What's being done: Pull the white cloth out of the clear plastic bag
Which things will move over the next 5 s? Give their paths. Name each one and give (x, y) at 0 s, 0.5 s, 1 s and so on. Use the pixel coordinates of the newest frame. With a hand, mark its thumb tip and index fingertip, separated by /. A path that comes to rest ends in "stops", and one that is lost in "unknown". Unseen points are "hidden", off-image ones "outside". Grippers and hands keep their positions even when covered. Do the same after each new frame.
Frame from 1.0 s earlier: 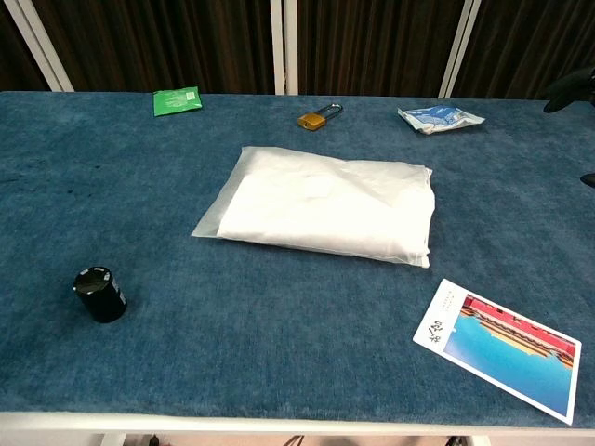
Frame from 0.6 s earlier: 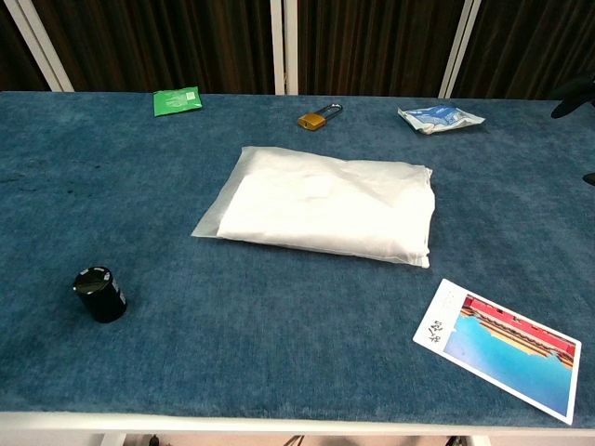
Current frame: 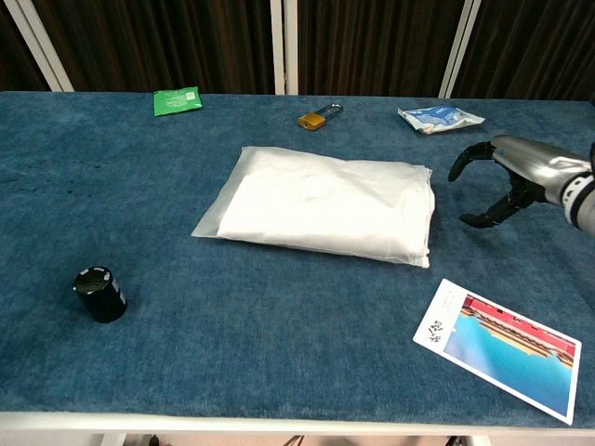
white folded cloth: (330, 204) (321, 204) (307, 201) (317, 187) (316, 175) (294, 177) (283, 180) (284, 181) (287, 181) (294, 180) (332, 178)
clear plastic bag: (322, 204) (312, 204) (300, 201) (310, 188) (308, 176) (288, 178) (277, 181) (280, 181) (284, 181) (278, 181) (239, 184)
colorful postcard: (504, 348) (504, 348) (496, 346) (487, 340) (482, 334) stops
left robot hand: outside outside outside (9, 215)/(55, 138) (115, 224)/(147, 164) (166, 239)/(186, 191) (167, 245)/(182, 209) (173, 240)/(184, 222) (180, 237)/(187, 226) (171, 231)/(177, 222) (121, 219)/(128, 212)
right robot hand: (460, 217)/(450, 180) (423, 215)/(410, 172) (401, 191)/(388, 157) (404, 158)/(391, 132) (395, 133)/(384, 109) (377, 140)/(369, 117) (367, 144)/(359, 122) (369, 145)/(361, 123) (372, 144)/(364, 123) (378, 144)/(371, 123) (414, 141)/(407, 117)

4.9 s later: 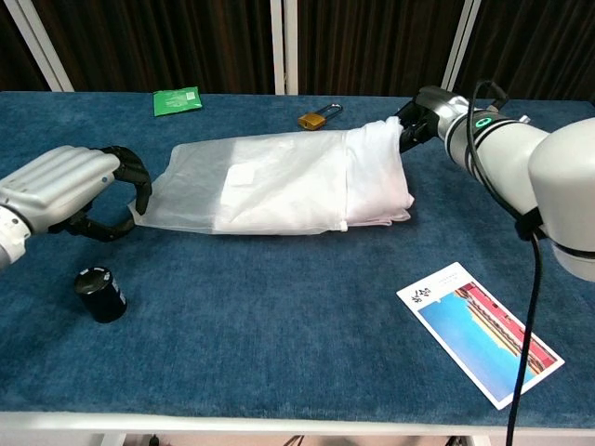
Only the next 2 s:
white folded cloth: (316, 180) (395, 169) (444, 173) (435, 190) (435, 190)
clear plastic bag: (251, 184) (192, 182) (173, 180) stops
left robot hand: (133, 221)/(140, 214) (73, 213)/(80, 206) (45, 212)/(55, 191) (14, 207)/(38, 132) outside
right robot hand: (397, 147)/(391, 123) (480, 117)/(470, 92) (544, 136)/(536, 97) (572, 164)/(567, 85) outside

